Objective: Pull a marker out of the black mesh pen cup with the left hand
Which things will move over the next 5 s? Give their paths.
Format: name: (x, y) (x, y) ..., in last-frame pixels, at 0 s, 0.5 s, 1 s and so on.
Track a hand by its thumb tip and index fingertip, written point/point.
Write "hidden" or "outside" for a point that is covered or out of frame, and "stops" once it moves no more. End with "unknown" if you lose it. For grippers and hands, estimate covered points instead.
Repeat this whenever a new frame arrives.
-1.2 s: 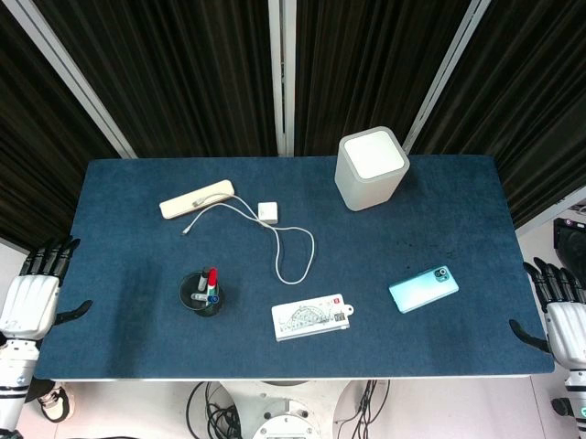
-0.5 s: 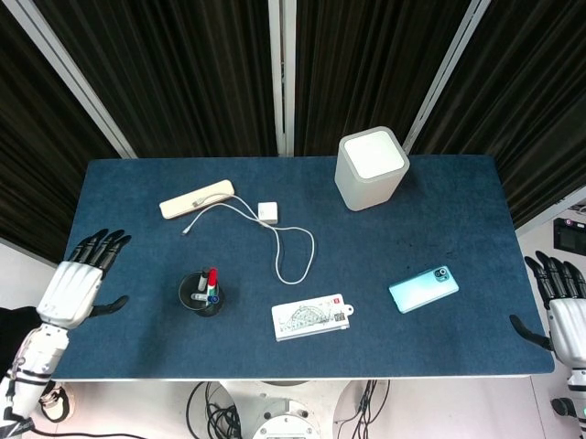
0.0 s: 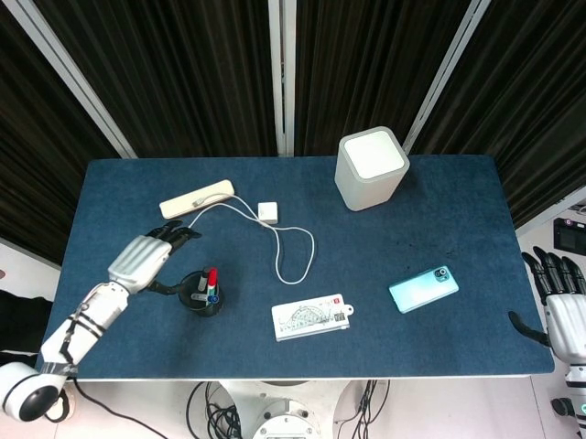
white marker with black cap: (202, 283) (202, 283) (202, 283) (202, 283) (202, 283) (203, 284) (204, 284) (204, 277) (198, 245) (170, 242) (167, 250)
left robot hand: (182, 286)/(201, 235) (191, 288)/(210, 245) (190, 286)/(207, 253) (196, 284)/(210, 259) (197, 284)/(208, 266) (197, 284)/(205, 270) (197, 285)/(204, 272) (197, 280)/(204, 267) (192, 247)/(196, 239) (170, 239)/(172, 232) (170, 246)/(172, 240)

